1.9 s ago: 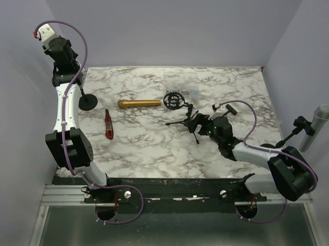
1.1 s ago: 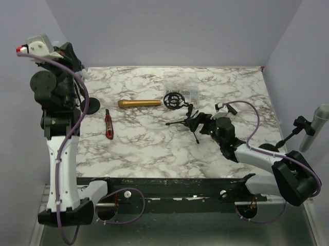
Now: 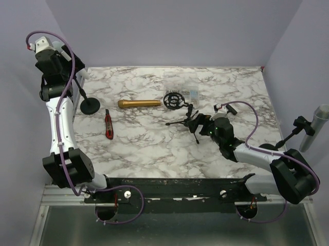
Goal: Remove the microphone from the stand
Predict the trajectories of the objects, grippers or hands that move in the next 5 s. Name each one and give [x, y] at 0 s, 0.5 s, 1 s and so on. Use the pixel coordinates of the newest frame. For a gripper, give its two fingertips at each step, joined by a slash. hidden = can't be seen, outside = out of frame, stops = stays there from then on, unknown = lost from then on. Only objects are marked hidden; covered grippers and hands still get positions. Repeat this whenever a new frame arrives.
white microphone: [70, 58] [70, 58] [70, 58] [75, 56] [97, 61] [128, 92] [142, 102] [149, 103] stops
black round-base stand with ring clip: [85, 94] [85, 94] [85, 94] [88, 93] [104, 96] [127, 126] [143, 131] [150, 129] stops
robot's left gripper: [61, 69]/[77, 58] [60, 58]/[71, 53] [63, 56]/[70, 53] [65, 53]/[73, 50] [90, 58]/[100, 57] [134, 91]/[140, 92] [140, 94]/[145, 96] [146, 97]/[160, 100] [128, 106]/[148, 113] [114, 123]/[134, 126] [113, 125]/[134, 128]
robot's right gripper: [188, 122]/[202, 122] [187, 123]/[201, 123] [187, 123]/[201, 124] [188, 122]/[202, 123] [193, 121]/[208, 123] [193, 122]/[209, 124] [183, 126]/[199, 124] [177, 127]/[192, 121] [167, 117]/[181, 108] [144, 110]/[157, 96] [140, 104]/[147, 97]

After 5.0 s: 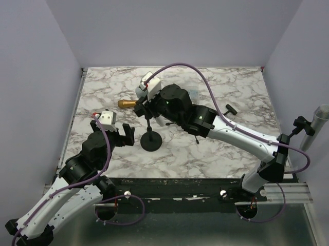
robot's left gripper: [113, 125]/[134, 128] [125, 120]/[143, 130] [131, 106]/[144, 118] [138, 104]/[147, 119] [142, 105]/[149, 118] [144, 106]/[148, 115] [145, 105]/[149, 114] [145, 105]/[148, 114] [143, 106]/[150, 122] [142, 104]/[150, 120] [142, 102]/[150, 117]

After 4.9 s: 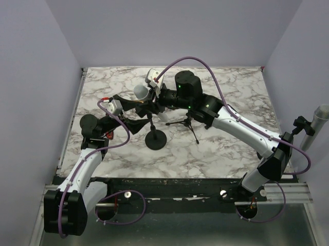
white microphone: [150, 101] [151, 103] [150, 99] [161, 79] [175, 90] [190, 110] [204, 129] [210, 146] [210, 150] [208, 148] [208, 148]
robot's left gripper: [142, 102]/[150, 118] [144, 105]/[149, 114] [146, 108]/[148, 112] [146, 107]/[148, 112] [145, 106]/[148, 111] [141, 101]/[149, 114] [137, 99]/[148, 115] [117, 94]/[136, 105] [111, 96]/[130, 103] [108, 96]/[128, 102] [114, 95]/[133, 103]
robot's right gripper: [139, 106]/[142, 98] [139, 106]/[141, 99] [138, 104]/[141, 97] [141, 82]/[146, 75] [197, 62]/[206, 60] [204, 107]/[212, 106] [197, 120]/[205, 120] [210, 139]/[217, 141] [206, 144]/[213, 146] [202, 139]/[212, 141] [199, 136]/[215, 140]

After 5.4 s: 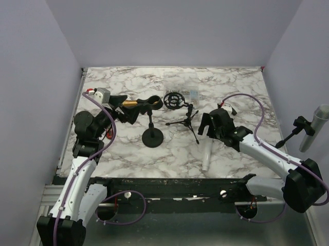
robot's left gripper: [127, 95]/[142, 104] [132, 92]/[146, 100] [132, 93]/[147, 101] [129, 94]/[145, 102] [125, 96]/[142, 104] [116, 98]/[135, 106] [113, 98]/[132, 105] stops
robot's right gripper: [200, 129]/[217, 132] [200, 130]/[217, 133] [200, 129]/[217, 132] [189, 113]/[205, 114] [157, 104]/[169, 103] [148, 104]/[161, 107] [148, 106]/[160, 109] [147, 109]/[159, 112] [148, 115]/[161, 117] [160, 106]/[177, 104] [214, 98]/[234, 105]

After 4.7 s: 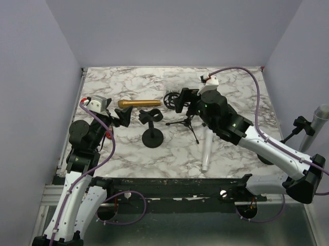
silver microphone: [315, 127] [315, 127] [315, 127] [315, 127] [315, 127] [315, 128] [315, 126] [303, 103] [244, 91] [192, 100] [177, 115]
black round-base stand with spring clamp: [281, 145] [281, 145] [281, 145] [281, 145] [281, 145] [280, 144] [280, 140] [267, 122] [223, 123] [187, 135] [176, 143]
robot's left gripper: [112, 98]/[132, 105] [112, 98]/[132, 105] [116, 98]/[135, 105] [120, 99]/[138, 106] [123, 100]/[140, 107] stops
robot's right gripper: [176, 98]/[195, 98] [238, 99]/[256, 111] [261, 112]/[273, 127] [274, 127]/[283, 143] [285, 129]/[291, 143] [287, 131]/[290, 140] [291, 136]/[291, 136] [275, 115]/[275, 116] [225, 114]/[225, 114] [178, 120]/[179, 120] [174, 135]/[174, 135]

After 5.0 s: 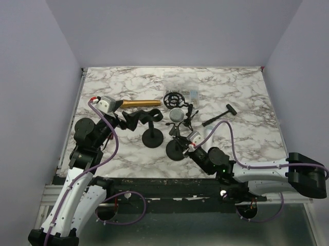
silver microphone: [177, 116] [185, 109] [177, 104] [179, 105] [177, 104] [176, 103] [176, 103] [176, 103] [176, 102] [185, 95] [239, 88]
robot's left gripper: [124, 100]/[141, 110] [133, 100]/[148, 111] [142, 108]/[152, 120] [144, 119]/[155, 128] [157, 129]/[167, 139] [162, 121]/[177, 134] [165, 115]/[180, 126] [165, 112]/[181, 121] [174, 116]/[178, 119] [172, 119]/[177, 123] [173, 119]/[178, 123]
robot's right gripper: [174, 135]/[174, 135] [173, 131]/[177, 129] [175, 133]/[191, 127] [183, 120]/[202, 111] [170, 110]/[185, 100] [169, 107]/[177, 100] [169, 107]/[177, 101] [169, 107]/[177, 101] [168, 107]/[175, 101] [168, 99]/[176, 93] [228, 82]/[238, 80]

